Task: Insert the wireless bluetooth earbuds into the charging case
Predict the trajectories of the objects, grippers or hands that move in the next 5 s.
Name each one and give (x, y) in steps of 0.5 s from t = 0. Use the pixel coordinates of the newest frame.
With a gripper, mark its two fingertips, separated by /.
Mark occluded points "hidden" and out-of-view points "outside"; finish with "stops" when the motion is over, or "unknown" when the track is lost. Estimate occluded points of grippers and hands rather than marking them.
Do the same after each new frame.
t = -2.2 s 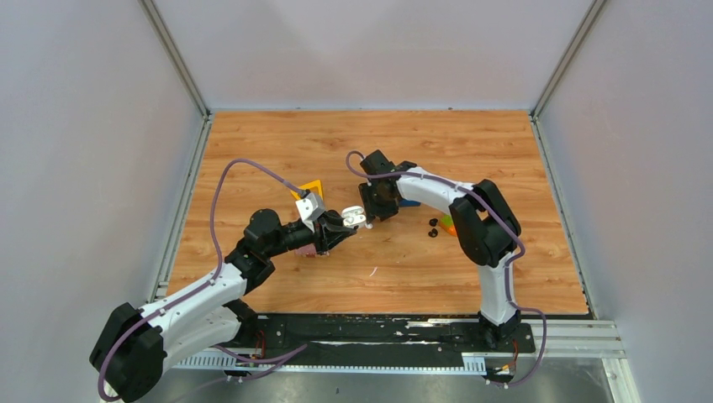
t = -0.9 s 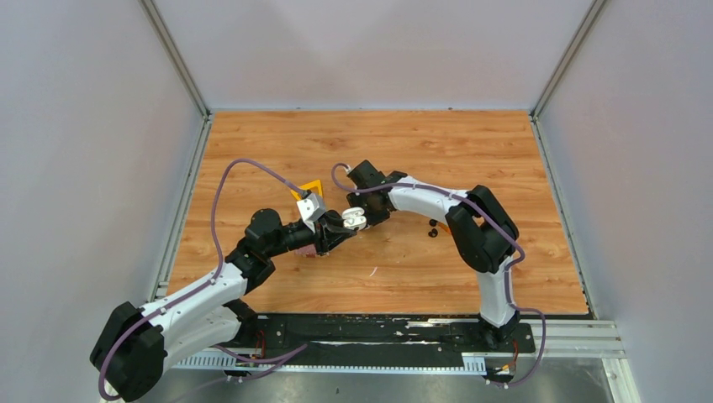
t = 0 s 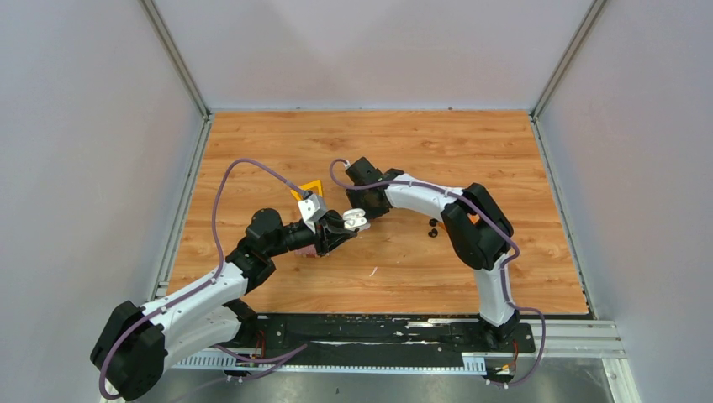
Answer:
robot's right gripper: (363, 220)/(375, 216) (368, 225)/(376, 221) (370, 228)/(377, 224) (370, 228)/(376, 225) (367, 228)/(376, 223) (368, 224)/(375, 221) (367, 225)/(374, 221) (366, 227)/(373, 223) (368, 226)/(373, 223) (376, 225)/(380, 222) (385, 189)/(389, 185)

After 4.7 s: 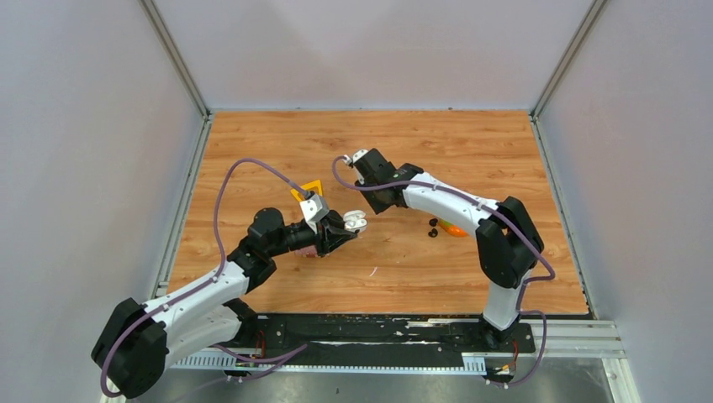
robot's right gripper: (377, 206)/(382, 203) (392, 173)/(396, 169) (379, 195)/(382, 189) (366, 207)/(366, 201) (362, 213)/(362, 207) (363, 215)/(363, 209) (364, 217)/(364, 211) (364, 220)/(363, 215) (364, 218)/(364, 212) (361, 216)/(362, 208) (363, 219)/(364, 206)

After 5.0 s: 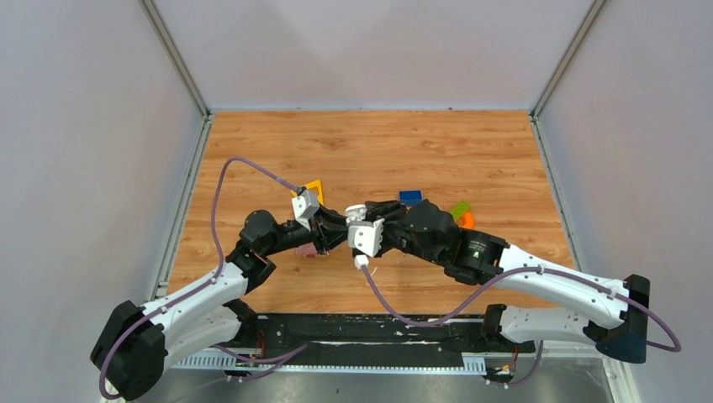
white charging case: (355, 215) (356, 216) (358, 221) (358, 224) (358, 225) (356, 225) (355, 225) (355, 225) (354, 226) (356, 225) (368, 197)
robot's left gripper: (357, 222)/(360, 228) (357, 222)/(359, 229) (358, 228)/(360, 234) (358, 231)/(360, 238) (358, 232)/(360, 239) (358, 231)/(360, 238) (358, 231)/(360, 238) (358, 231)/(360, 238) (358, 232)/(360, 238) (357, 230)/(360, 236) (366, 200)/(370, 204)
robot's right gripper: (363, 220)/(364, 205) (373, 226)/(376, 203) (375, 231)/(376, 221) (371, 233)/(371, 222) (367, 235)/(367, 222) (366, 235)/(366, 221) (366, 235)/(365, 223) (380, 244)/(377, 202) (368, 249)/(364, 212) (384, 236)/(385, 197) (416, 213)/(431, 182)

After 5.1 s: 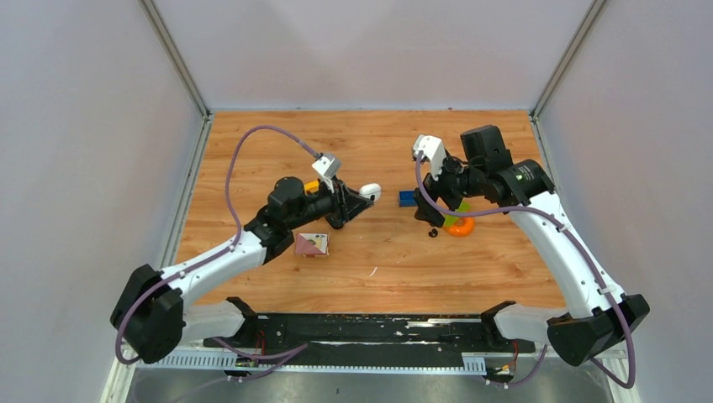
white charging case: (370, 193) (382, 193) (392, 196) hidden (377, 209) (377, 209) (377, 209) (377, 209) (377, 209) (377, 209) hidden
robot's left gripper: (368, 198)/(372, 201) (385, 209)/(389, 208) (390, 201)/(396, 199) (370, 217)/(393, 211) (325, 211)/(352, 210) (271, 230)/(299, 230) (230, 230)/(261, 221) (244, 232)/(273, 226) (252, 232)/(280, 226) (254, 230)/(282, 226) (305, 217)/(327, 222)
robot's right gripper: (416, 215)/(432, 185) (419, 208)/(438, 180) (419, 213)/(439, 186) (420, 214)/(439, 187) (424, 220)/(442, 192) (382, 203)/(392, 185) (340, 217)/(352, 202) (330, 229)/(342, 214) (334, 225)/(343, 213) (337, 227)/(343, 217) (369, 215)/(371, 200)

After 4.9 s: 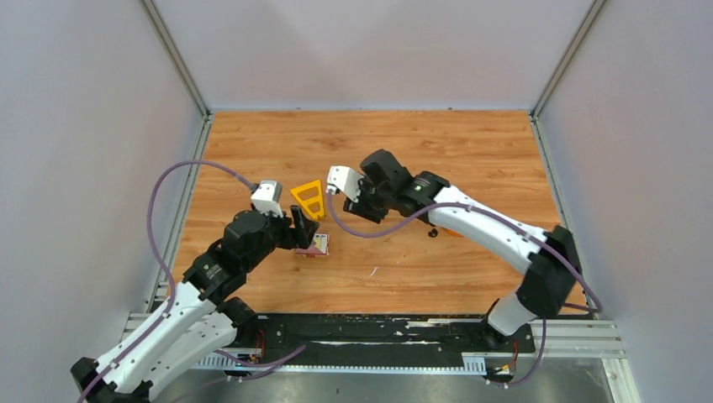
robot's left gripper: (293, 219)/(317, 222) (336, 211)/(351, 220) (351, 210)/(363, 217) (361, 211)/(368, 215) (365, 211)/(370, 214) (366, 217)/(369, 220) (356, 236)/(358, 243) (358, 241)/(359, 249) (362, 245)/(364, 252) (362, 244)/(364, 257) (363, 249)/(366, 261)
robot's right gripper: (362, 213)/(365, 199) (383, 212)/(384, 195) (376, 220)/(375, 202) (375, 220)/(374, 203) (375, 221)/(373, 204) (375, 228)/(372, 208) (386, 247)/(384, 225) (376, 259)/(374, 243) (370, 252)/(370, 245) stops

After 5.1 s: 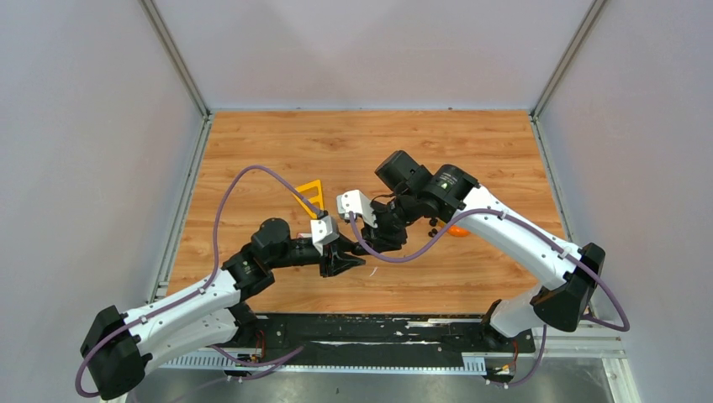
robot's right gripper: (372, 252)/(370, 243) (372, 252)/(371, 243) (373, 251)/(371, 242) (372, 250)/(371, 241) (372, 250)/(371, 241) (372, 250)/(371, 241) (373, 250)/(372, 241) (370, 236)/(370, 226) (377, 219)/(378, 207) (422, 216)/(426, 209) (440, 256)/(439, 251)

